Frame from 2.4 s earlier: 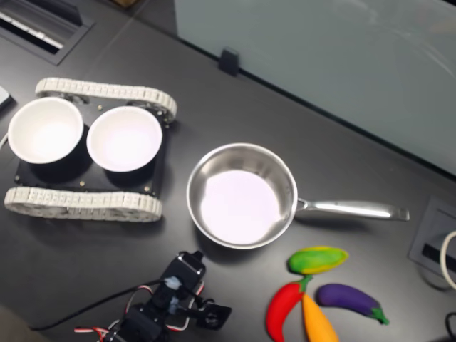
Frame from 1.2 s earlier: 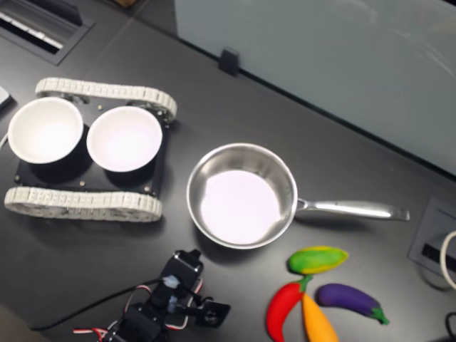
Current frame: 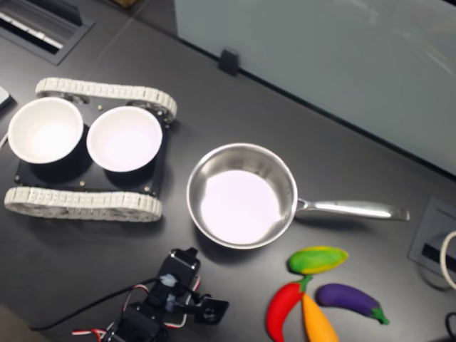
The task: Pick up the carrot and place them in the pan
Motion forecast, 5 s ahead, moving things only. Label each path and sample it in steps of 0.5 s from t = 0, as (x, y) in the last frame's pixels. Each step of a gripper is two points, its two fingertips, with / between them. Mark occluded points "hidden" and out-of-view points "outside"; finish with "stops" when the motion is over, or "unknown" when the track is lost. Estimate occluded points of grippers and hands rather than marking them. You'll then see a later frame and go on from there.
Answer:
robot's right gripper: (199, 246)/(198, 247) (200, 247)/(199, 248) (204, 245)/(203, 246) (207, 248)/(206, 249) (228, 255)/(226, 256) (247, 268)/(246, 268) (260, 270)/(259, 270) (292, 286)/(286, 286) (318, 294)/(298, 292) (344, 307)/(304, 301) (365, 329)/(311, 315)

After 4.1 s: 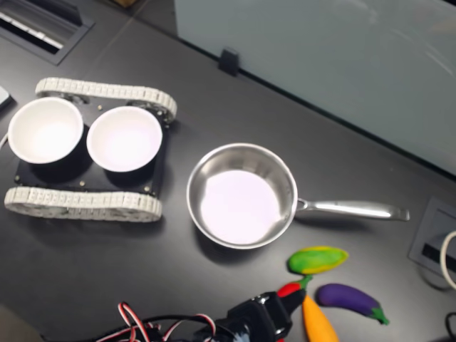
robot's right gripper: (322, 297)/(299, 294) (351, 312)/(305, 304) (366, 333)/(311, 318) (368, 334)/(309, 318) (366, 338)/(304, 320) outside/(306, 330) outside/(312, 331) outside/(317, 332) outside/(310, 341) outside outside/(304, 338)

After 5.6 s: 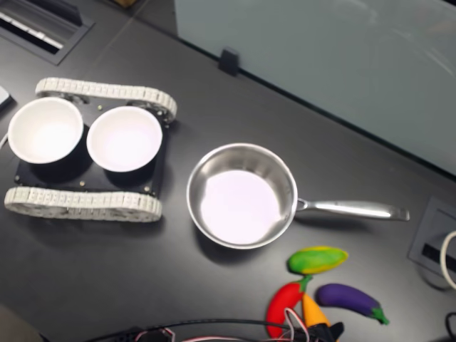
orange toy carrot: (321, 330) (321, 330) (321, 330) (318, 330) (313, 329) (311, 328) (307, 331) (310, 334) (327, 329) (344, 325) (342, 299)
robot's right gripper: outside/(297, 336) (358, 341)/(300, 335) (355, 341)/(299, 334) outside/(298, 336) (324, 339)/(298, 336) (308, 337)/(301, 336) (305, 339)/(300, 338) (315, 341)/(311, 340) outside (363, 338)/(358, 337) (374, 304)/(370, 303)

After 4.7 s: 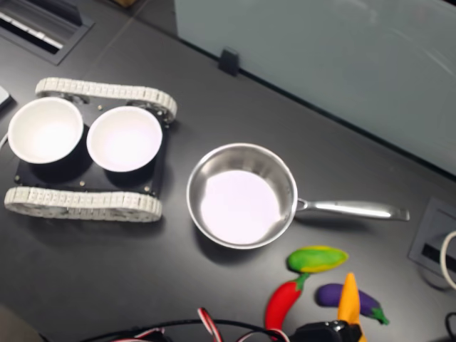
orange toy carrot: (351, 323) (336, 283) (299, 237) (260, 206) (245, 196) (242, 193) (241, 193) (240, 193) stops
robot's right gripper: (368, 327)/(363, 326) (365, 282)/(360, 281) (312, 228)/(309, 228) (269, 196)/(266, 197) (254, 191)/(251, 192) (254, 191)/(251, 193) (248, 191)/(246, 193) (253, 189)/(246, 194) (268, 181)/(244, 197) (279, 167)/(237, 196) (275, 160)/(230, 196)

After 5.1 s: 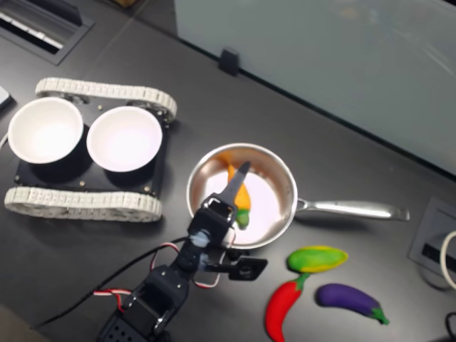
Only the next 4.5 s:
robot's right gripper: (274, 160)/(229, 196) (238, 177)/(220, 192) (198, 199)/(197, 200) (180, 210)/(180, 210) (170, 219)/(169, 220) (181, 228)/(180, 229) (181, 240)/(180, 241) stops

